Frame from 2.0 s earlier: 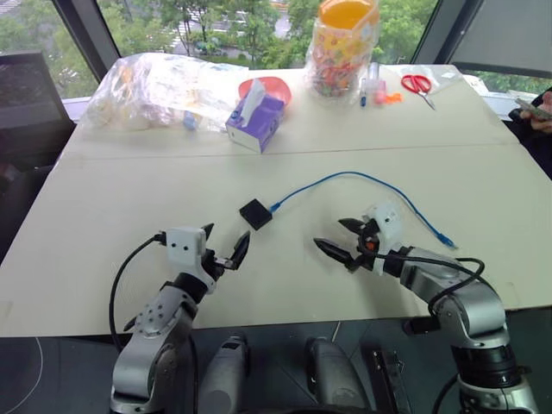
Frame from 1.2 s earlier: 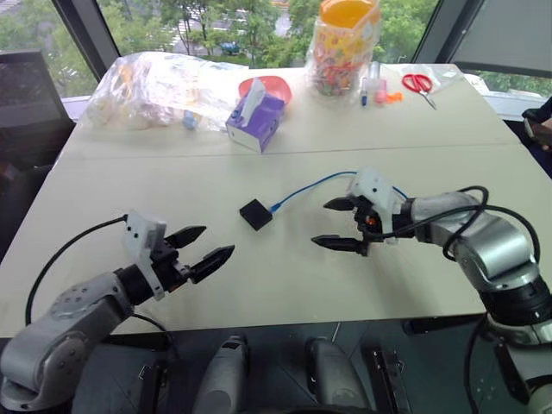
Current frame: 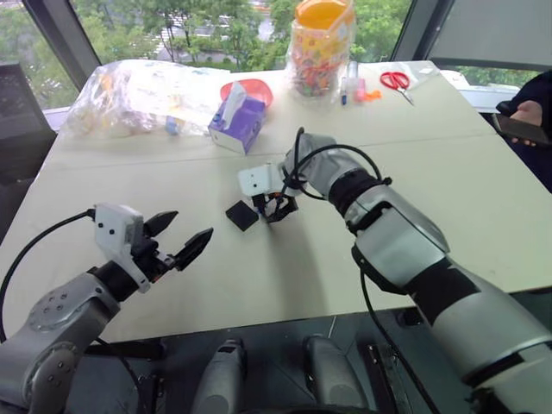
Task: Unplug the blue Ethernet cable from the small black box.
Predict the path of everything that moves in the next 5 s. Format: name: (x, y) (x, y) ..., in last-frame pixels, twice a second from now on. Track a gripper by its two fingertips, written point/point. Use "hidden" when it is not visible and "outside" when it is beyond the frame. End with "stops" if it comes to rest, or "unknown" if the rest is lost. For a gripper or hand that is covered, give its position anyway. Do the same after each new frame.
small black box: (241, 216) (236, 212) (256, 185) (245, 185) (239, 197) (233, 207) (224, 218) (222, 214) (223, 212) (224, 221) (226, 219)
blue Ethernet cable: hidden (348, 177) (371, 179) (365, 187) (360, 192) (356, 195) (352, 199) (350, 203) stops
left gripper: (179, 211)/(213, 229) (170, 212)/(206, 229) (198, 181)/(228, 194) (218, 182)/(238, 197) (229, 188)/(242, 200) (232, 201)/(237, 209) (225, 213)/(229, 221) (223, 210)/(227, 218) (224, 208)/(229, 216) (224, 217)/(228, 226) (226, 216)/(229, 224)
right gripper: (258, 207)/(267, 222) (251, 210)/(254, 214) (273, 185)/(274, 190) (265, 179)/(267, 187) (260, 189)/(262, 198) (258, 192)/(262, 212) (257, 192)/(263, 232) (248, 204)/(249, 218) (251, 208)/(248, 229) (246, 216)/(248, 230) (248, 216)/(247, 232)

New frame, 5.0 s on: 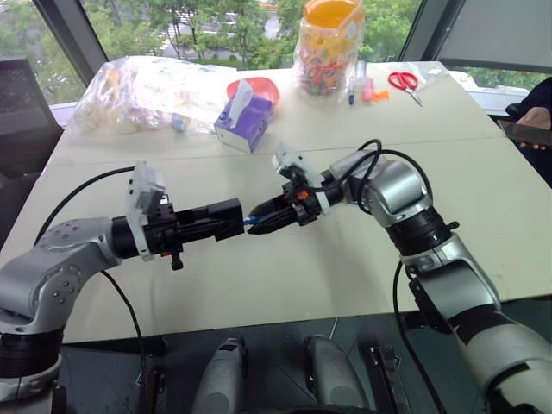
small black box: (226, 219) (226, 222) (225, 222) (225, 222) (225, 223) (226, 224) (226, 221) (230, 220) (239, 225) (248, 231) (244, 232)
blue Ethernet cable: (351, 204) (351, 205) (350, 205) (350, 205) (351, 205) (351, 205) (350, 205) (352, 205) (360, 207) (368, 209) (366, 210)
left gripper: (226, 216)/(229, 224) (226, 219)/(229, 227) (225, 218)/(228, 227) (225, 219)/(228, 227) (225, 220)/(229, 229) (226, 221)/(229, 229) (226, 217)/(229, 226) (229, 216)/(233, 225) (238, 220)/(241, 230) (247, 225)/(250, 235) (244, 227)/(248, 237)
right gripper: (248, 216)/(247, 232) (248, 222)/(247, 231) (245, 216)/(248, 239) (245, 217)/(248, 240) (246, 220)/(246, 235) (246, 223)/(245, 231) (246, 220)/(244, 227) (250, 220)/(249, 227) (259, 225)/(258, 234) (268, 231)/(267, 241) (266, 233)/(265, 245)

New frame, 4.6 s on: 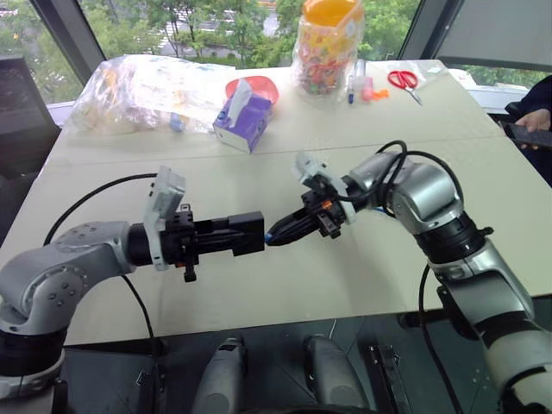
small black box: (247, 233) (244, 232) (241, 232) (240, 230) (240, 229) (239, 229) (238, 233) (237, 233) (239, 235) (237, 235) (234, 224)
blue Ethernet cable: (367, 209) (366, 210) (365, 212) (364, 213) (364, 212) (364, 212) (363, 214) (362, 214) (364, 215) (372, 212) (385, 204)
left gripper: (246, 227)/(249, 236) (244, 227)/(247, 237) (242, 226)/(245, 237) (241, 225)/(244, 236) (240, 223)/(243, 234) (239, 223)/(242, 233) (238, 228)/(241, 238) (237, 228)/(241, 238) (239, 229)/(243, 240) (237, 229)/(241, 239) (235, 218)/(239, 227)
right gripper: (267, 234)/(267, 244) (265, 233)/(264, 246) (263, 231)/(262, 247) (260, 229)/(258, 248) (263, 228)/(260, 248) (264, 226)/(262, 247) (259, 229)/(261, 244) (257, 230)/(258, 246) (259, 234)/(259, 242) (269, 231)/(269, 239) (291, 206)/(286, 214)

